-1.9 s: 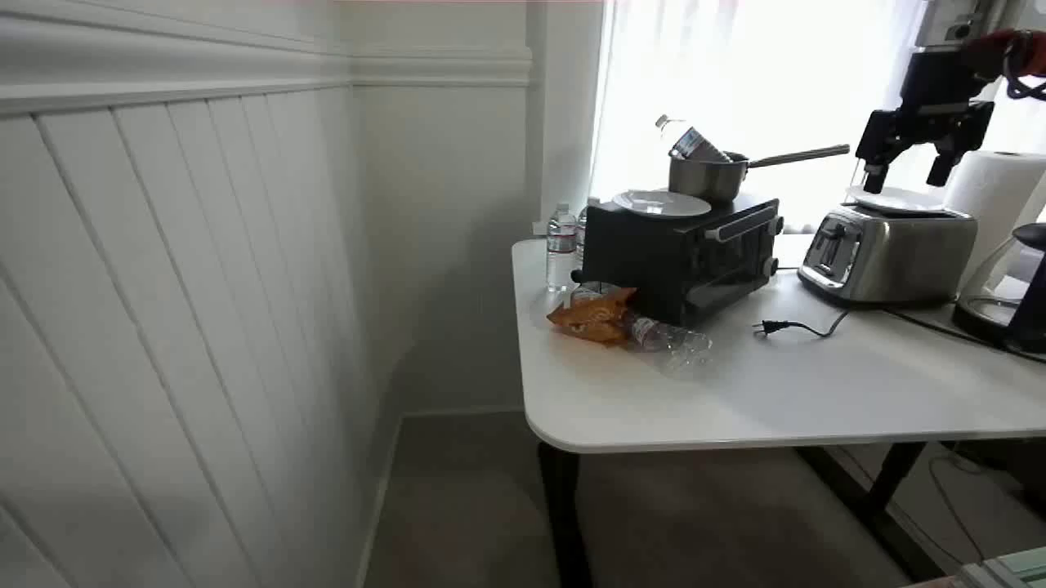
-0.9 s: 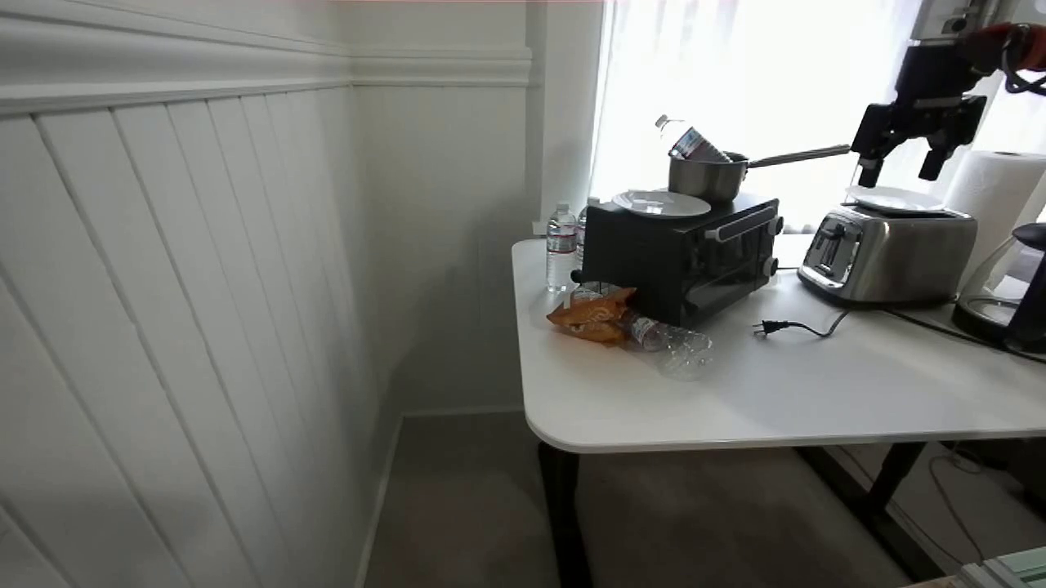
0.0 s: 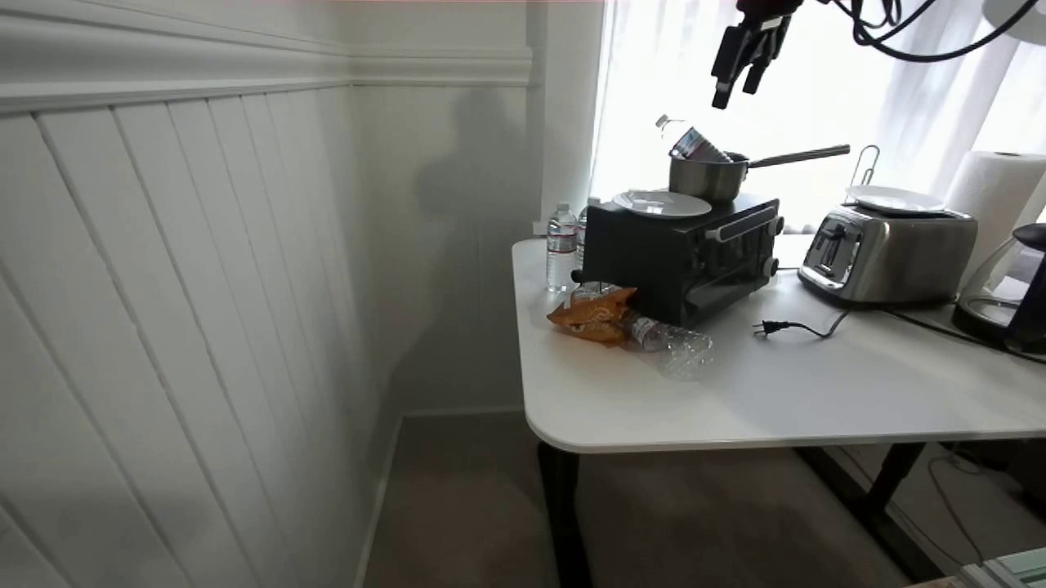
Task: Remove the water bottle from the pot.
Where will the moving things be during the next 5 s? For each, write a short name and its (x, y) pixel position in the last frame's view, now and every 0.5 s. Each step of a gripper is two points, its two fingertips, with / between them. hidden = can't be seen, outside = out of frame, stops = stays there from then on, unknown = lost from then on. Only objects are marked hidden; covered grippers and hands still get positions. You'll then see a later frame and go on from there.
clear plastic water bottle: (699, 155) (699, 155) (699, 155) (699, 155) (699, 155) (699, 155) (699, 154) (700, 124) (701, 84) (744, 44) (770, 62)
gripper: (751, 92)/(722, 106) (680, 83)/(656, 96) (671, 85)/(647, 97) (675, 96)/(651, 110) (670, 104)/(646, 120) (670, 111)/(652, 124) (669, 118)/(661, 124) (672, 89)/(662, 94) (692, 35)/(680, 39) outside (784, 11)/(769, 13)

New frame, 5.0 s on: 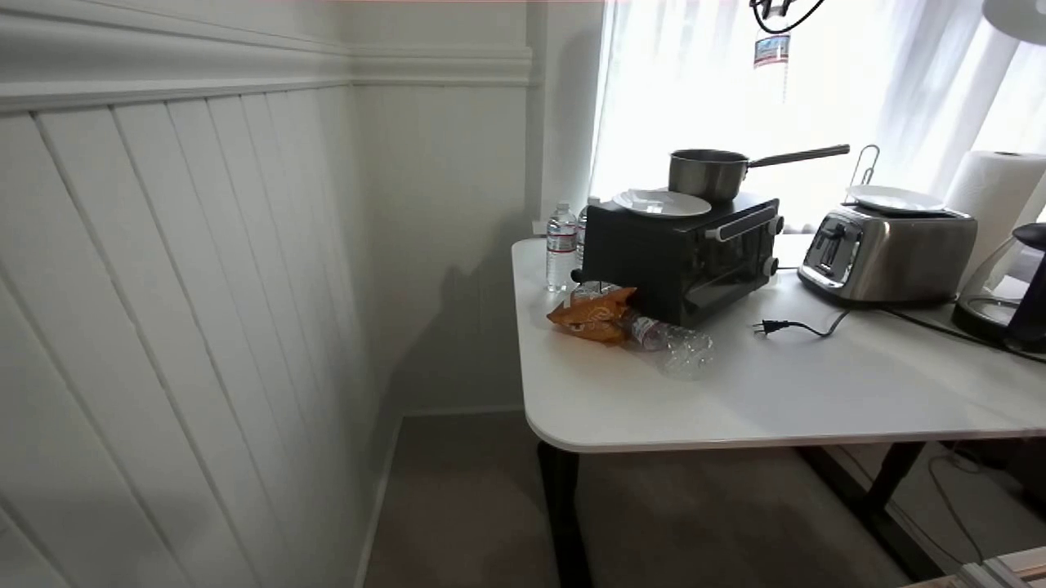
clear plastic water bottle: (770, 62) (758, 119) (758, 162) (754, 189) (753, 197) (750, 205) (744, 205) (743, 201) (745, 198) hidden hidden
gripper: (784, 11)/(769, 13) (773, 79)/(759, 80) (777, 122)/(764, 121) (774, 154)/(762, 152) (770, 157)/(758, 155) (768, 172)/(755, 170) (758, 174)/(746, 170) (750, 157)/(739, 154) (755, 157)/(744, 156) (752, 172)/(741, 171) (748, 179)/(738, 178)

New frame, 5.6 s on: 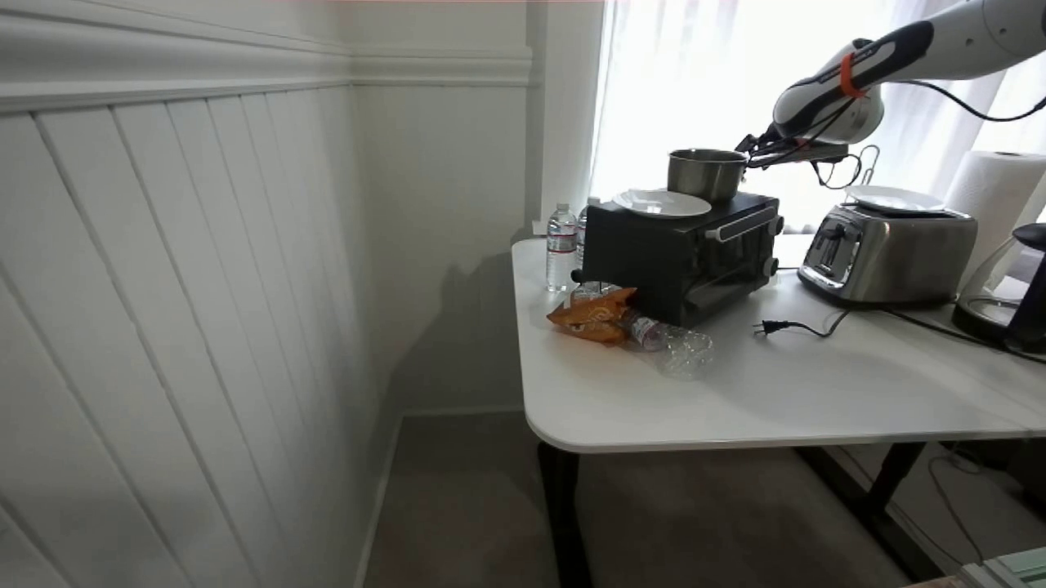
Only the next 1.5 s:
gripper: (763, 167)/(737, 166) (788, 141)/(754, 142) (840, 111)/(796, 119) (910, 78)/(865, 87)

